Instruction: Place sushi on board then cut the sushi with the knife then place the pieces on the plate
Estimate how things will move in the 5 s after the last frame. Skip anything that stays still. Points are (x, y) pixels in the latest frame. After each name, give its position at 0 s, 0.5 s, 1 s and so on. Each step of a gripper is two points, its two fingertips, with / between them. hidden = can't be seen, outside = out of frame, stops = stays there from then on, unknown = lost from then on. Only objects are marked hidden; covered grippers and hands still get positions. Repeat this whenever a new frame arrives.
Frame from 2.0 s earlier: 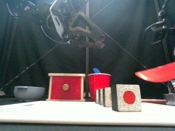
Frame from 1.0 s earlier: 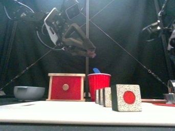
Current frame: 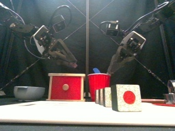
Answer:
sushi piece with green centre: (102, 97) (102, 97) (102, 97) (109, 89) (129, 83) hidden hidden hidden hidden hidden hidden
sushi piece with red centre: (107, 97) (107, 97) (106, 96) (104, 100) stops
robot's left gripper: (73, 63)/(71, 56) (72, 64)/(69, 58) (70, 66)/(68, 60) (70, 66)/(68, 60) (70, 66)/(67, 61) (69, 67)/(67, 62) (69, 68)/(67, 62) (69, 68)/(67, 62) (69, 68)/(67, 63) (67, 70)/(65, 65) (67, 70)/(65, 65)
robot's right gripper: (114, 65)/(110, 69) (107, 79)/(103, 81) (103, 86)/(100, 87) (106, 80)/(105, 81) (125, 77)/(125, 78) (125, 92)/(126, 92) (115, 77)/(115, 78) (117, 72)/(111, 75) (117, 77)/(109, 79) (115, 84)/(106, 83) (113, 89)/(105, 87)

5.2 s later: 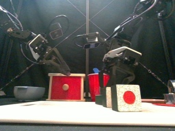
sushi piece with red centre: (104, 100) (109, 94) (118, 85) (131, 92) (140, 98) stops
sushi piece with green centre: (113, 97) (113, 97) (113, 97) (113, 97) (113, 97) (113, 97) (113, 97) (113, 97) (119, 93) (136, 82) (143, 85)
robot's right gripper: (113, 91)/(104, 90) (111, 93)/(104, 91) (122, 79)/(119, 80) (141, 83)/(139, 82) (140, 92)/(139, 91) (128, 71)/(122, 73) (121, 66)/(110, 70) (118, 79)/(107, 81) (119, 84)/(112, 85) (133, 73)/(132, 74) (147, 88)/(147, 88)

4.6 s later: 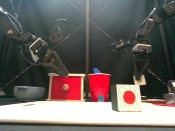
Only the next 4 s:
sushi piece with green centre: (140, 80) (144, 86) (149, 92) (152, 97) stops
sushi piece with red centre: (127, 98) (127, 98) (127, 98) (127, 98) (127, 98) (131, 94) (135, 88) (132, 81) (132, 93)
robot's right gripper: (137, 75)/(136, 76) (146, 89)/(147, 89) (139, 79)/(138, 80) (130, 54)/(121, 62) (132, 57)/(118, 68) (128, 77)/(115, 84) (128, 71)/(122, 75) (129, 77)/(129, 77) (129, 89)/(131, 89)

